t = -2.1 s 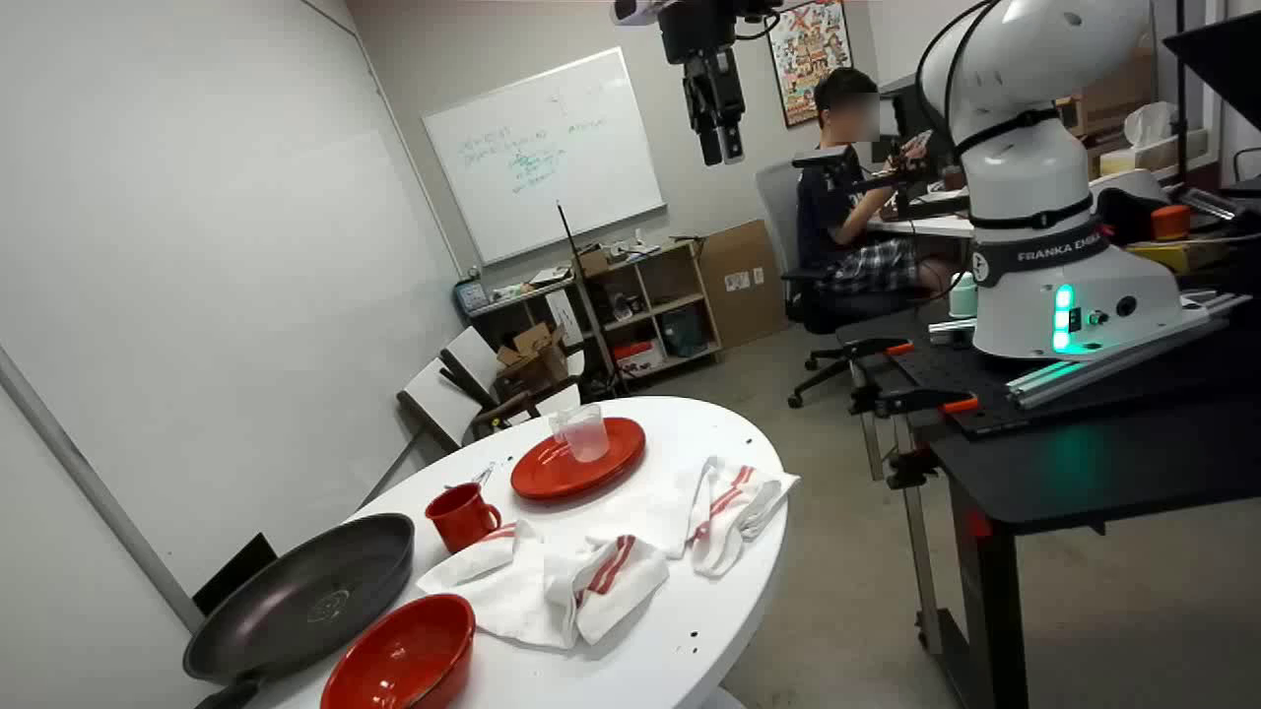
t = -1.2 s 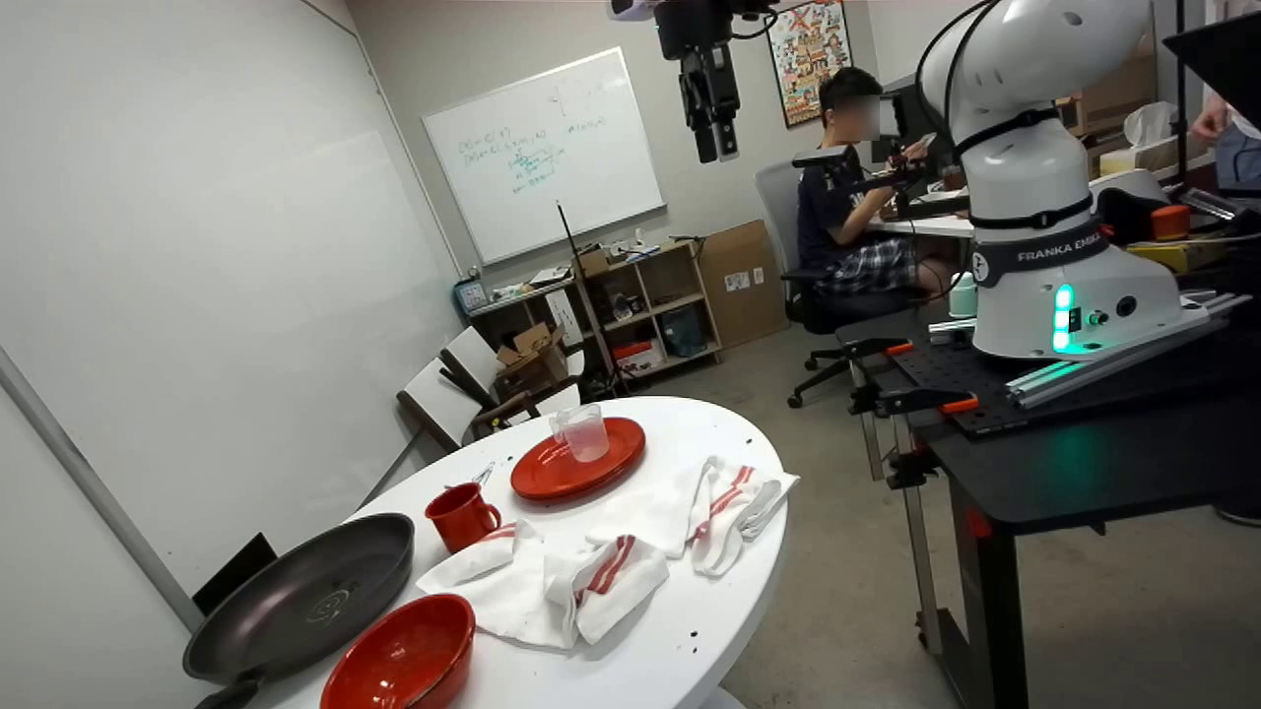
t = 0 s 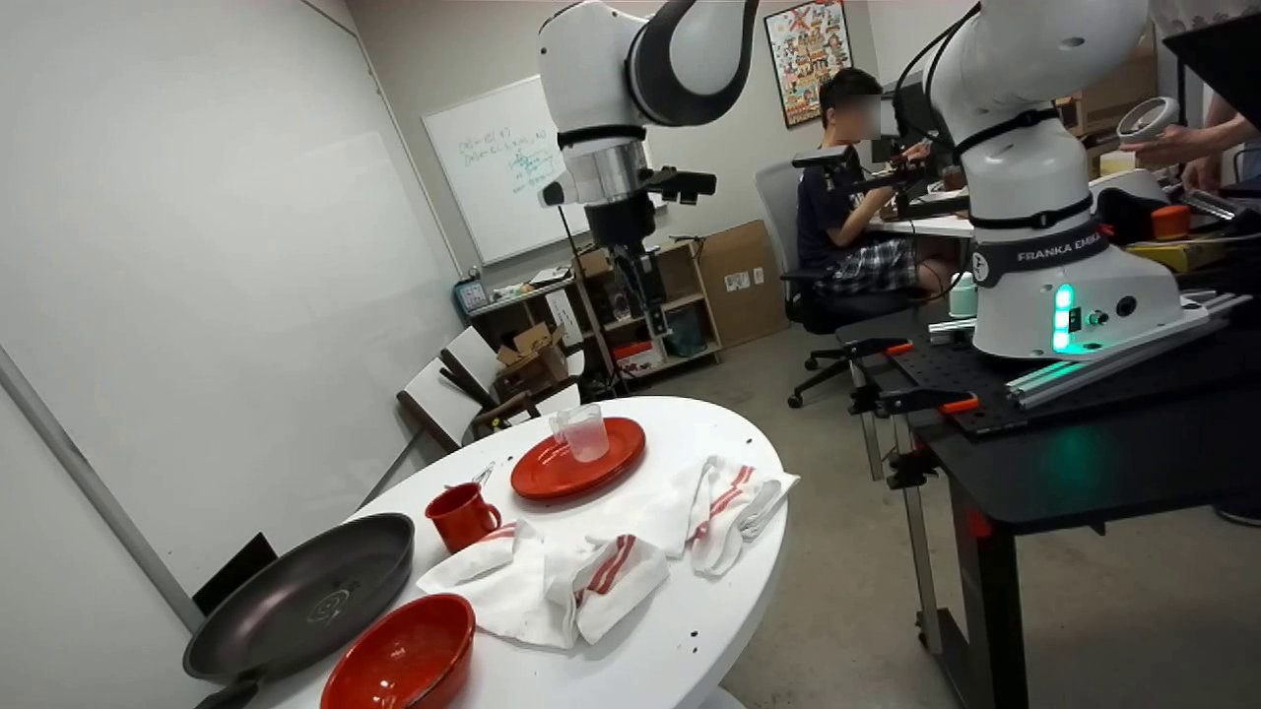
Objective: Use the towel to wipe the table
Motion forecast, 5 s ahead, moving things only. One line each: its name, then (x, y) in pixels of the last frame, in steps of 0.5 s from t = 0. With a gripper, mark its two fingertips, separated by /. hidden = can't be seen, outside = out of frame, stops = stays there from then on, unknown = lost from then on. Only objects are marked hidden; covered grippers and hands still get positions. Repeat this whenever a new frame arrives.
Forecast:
white towel with red stripes: (699, 512) (699, 512) (699, 512) (699, 512) (699, 512) (699, 512) (699, 512) (699, 513) (686, 517) (669, 519) (668, 517)
gripper: (636, 319)/(657, 338) (651, 360)/(674, 380) (662, 383)/(684, 405) (643, 404)/(664, 431) (677, 413)/(699, 442) (719, 431)/(739, 463) (704, 443)/(716, 476) (726, 481)/(735, 517) (696, 498)/(699, 534) (679, 505)/(679, 538) (676, 520)/(676, 533)

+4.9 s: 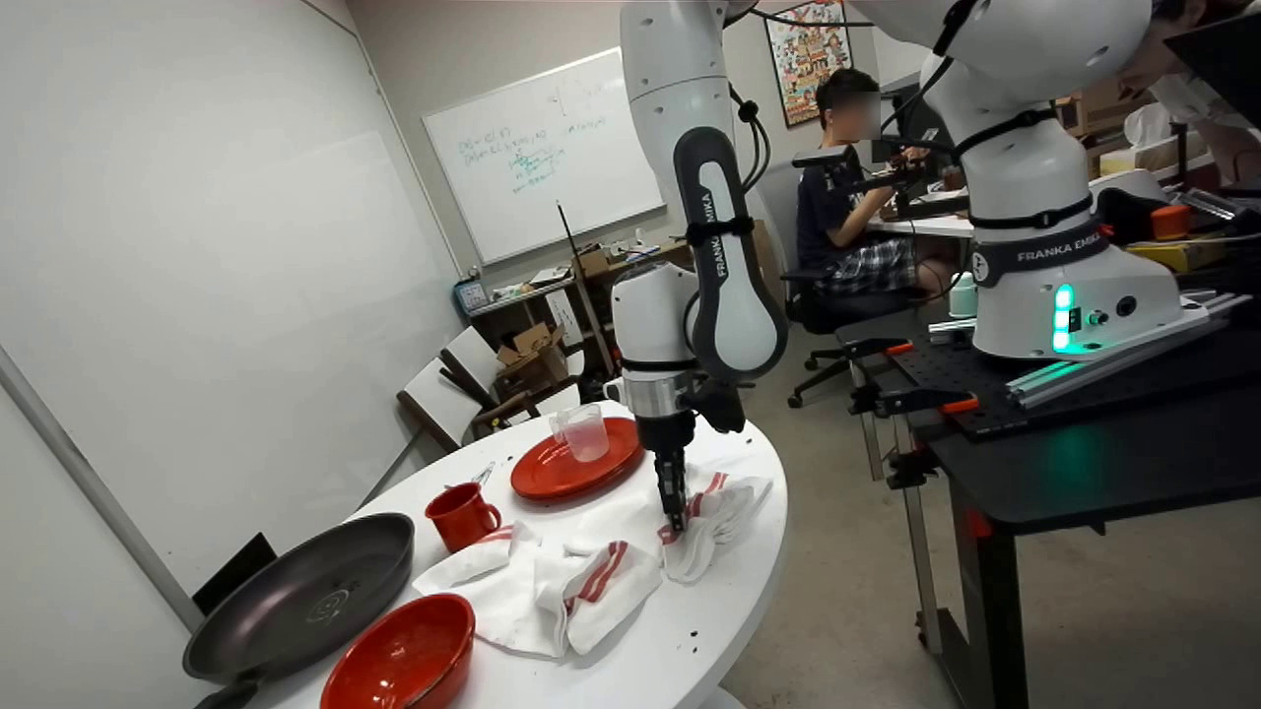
white towel with red stripes: (668, 518) (668, 516) (663, 509) (656, 491) (660, 480) (675, 478) (706, 502) (719, 527) (680, 534) (649, 534) (627, 529)
white towel with red stripes: (540, 591) (540, 591) (540, 591) (540, 591) (540, 591) (540, 591) (539, 592) (538, 594) (528, 603) stops
gripper: (677, 516)/(677, 534) (674, 523)/(674, 528) (672, 517)/(671, 521) (661, 486)/(661, 490) (667, 470)/(666, 474) (683, 469)/(682, 473) (730, 505)/(730, 509) (743, 526)/(743, 530) (675, 526)/(675, 530) (650, 529)/(649, 533) (638, 520)/(637, 524)

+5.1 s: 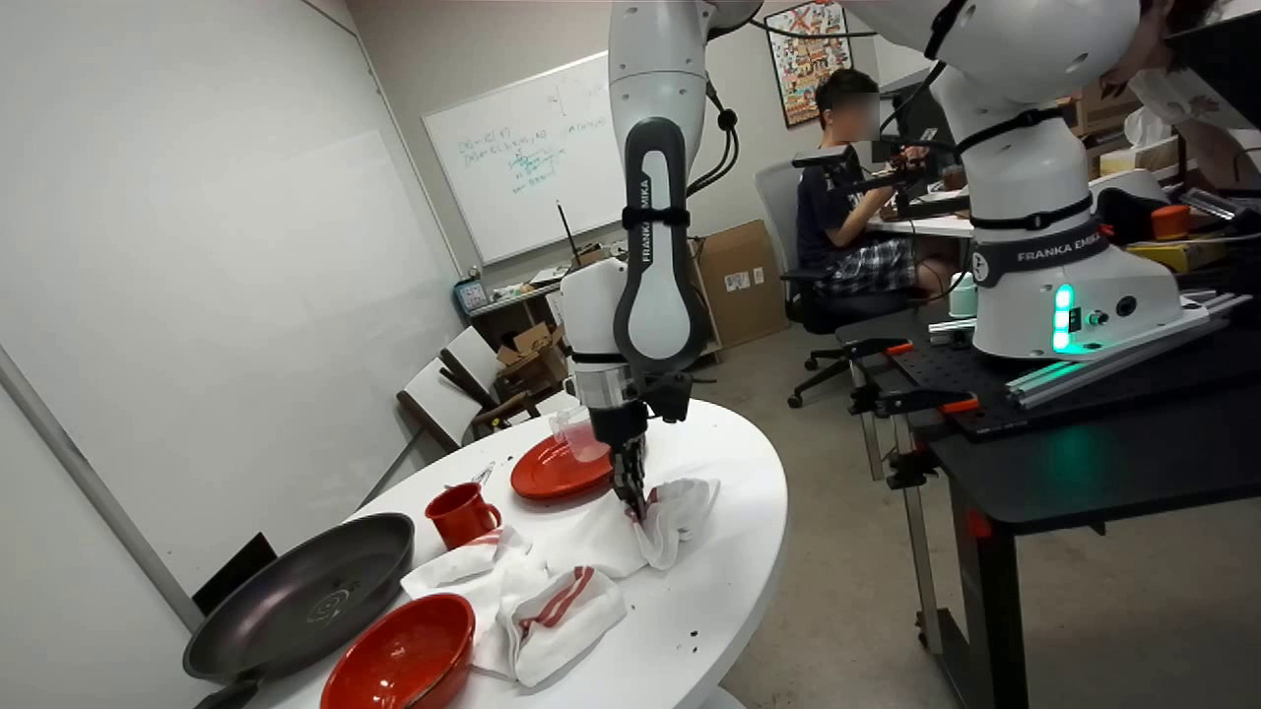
white towel with red stripes: (625, 528) (628, 502) (650, 506) (688, 525) (685, 535) (658, 533) (634, 523) (628, 509) (648, 526) (663, 539) (645, 532)
gripper: (638, 518)/(637, 522) (637, 488)/(636, 492) (663, 501)/(662, 505) (709, 523)/(710, 527) (702, 531)/(702, 535) (664, 535)/(664, 538) (640, 520)/(639, 523) (641, 504)/(640, 508) (660, 527)/(659, 531) (671, 544)/(671, 548) (658, 538)/(657, 542)

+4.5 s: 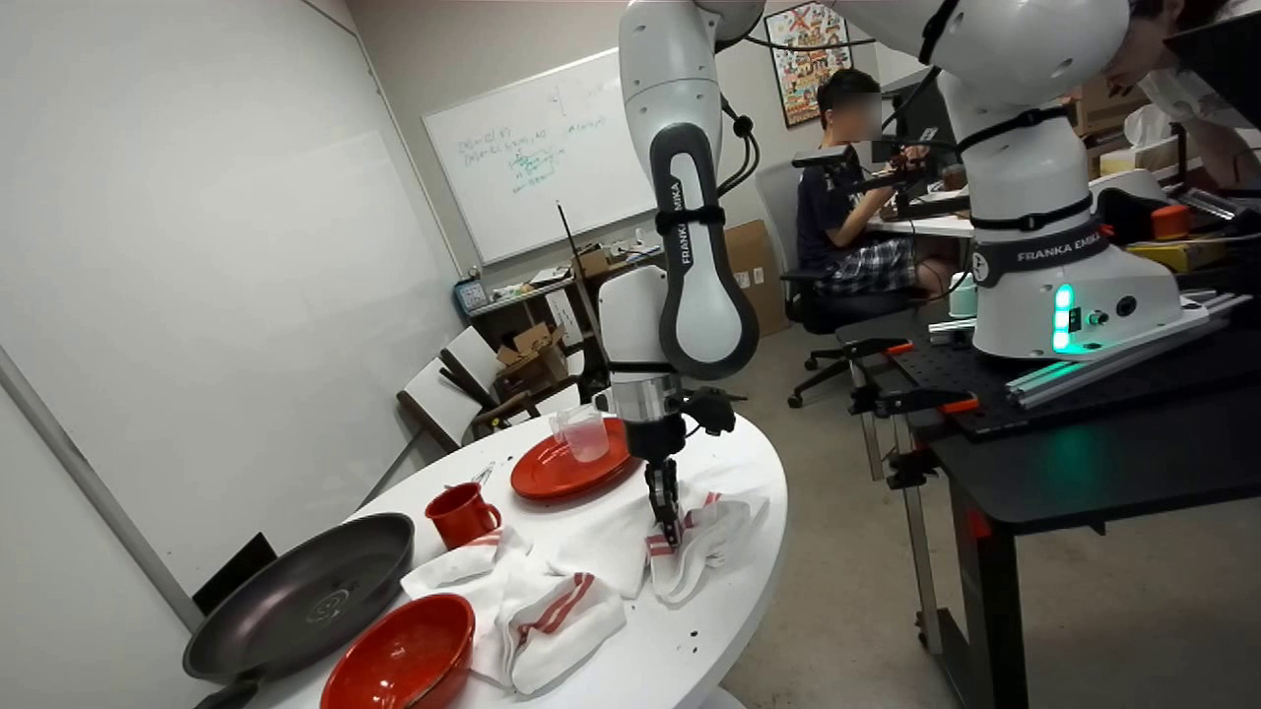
white towel with red stripes: (664, 540) (644, 532) (627, 522) (633, 508) (659, 500) (681, 505) (678, 513) (675, 520) (643, 541) (619, 548) (609, 542)
gripper: (671, 544)/(671, 548) (656, 537)/(655, 541) (637, 520)/(636, 524) (647, 502)/(647, 505) (674, 496)/(676, 499) (698, 503)/(699, 507) (700, 507)/(700, 511) (689, 516)/(688, 520) (649, 548)/(648, 551) (617, 562)/(615, 565) (609, 539)/(608, 543)

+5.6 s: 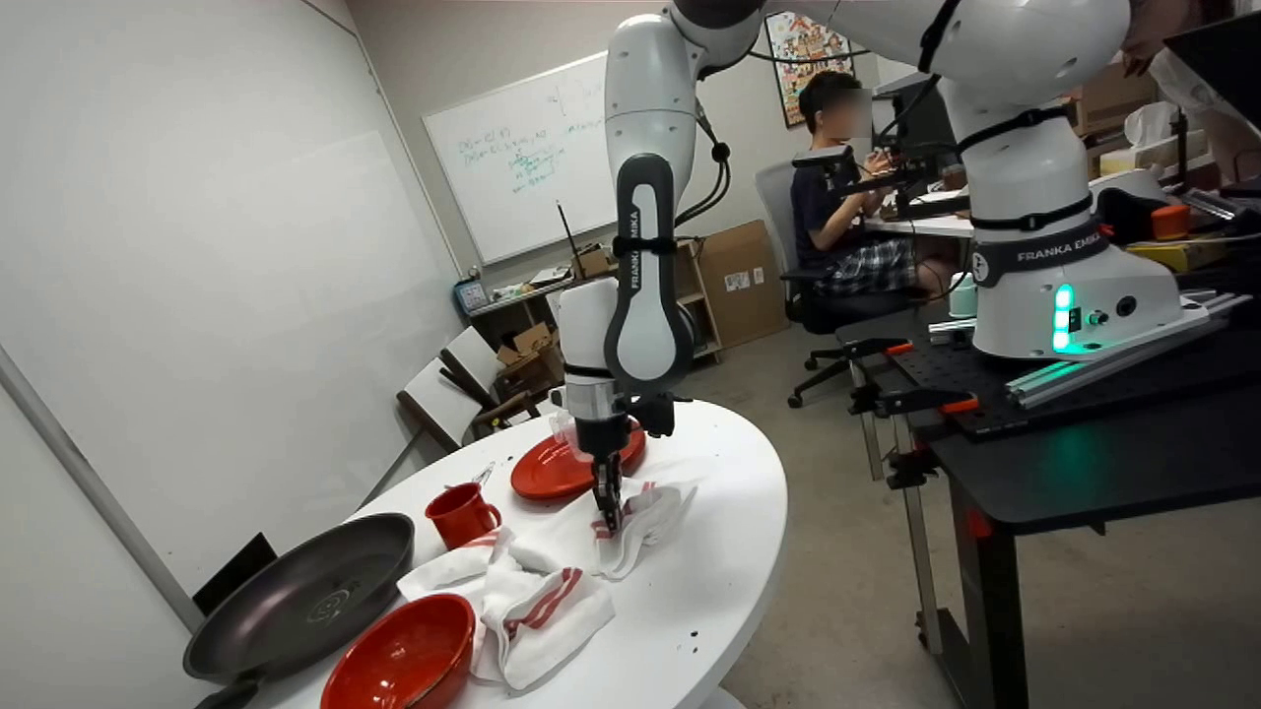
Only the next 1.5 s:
gripper: (612, 528)/(611, 532) (616, 474)/(614, 493) (614, 378)/(614, 398) (652, 314)/(664, 326)

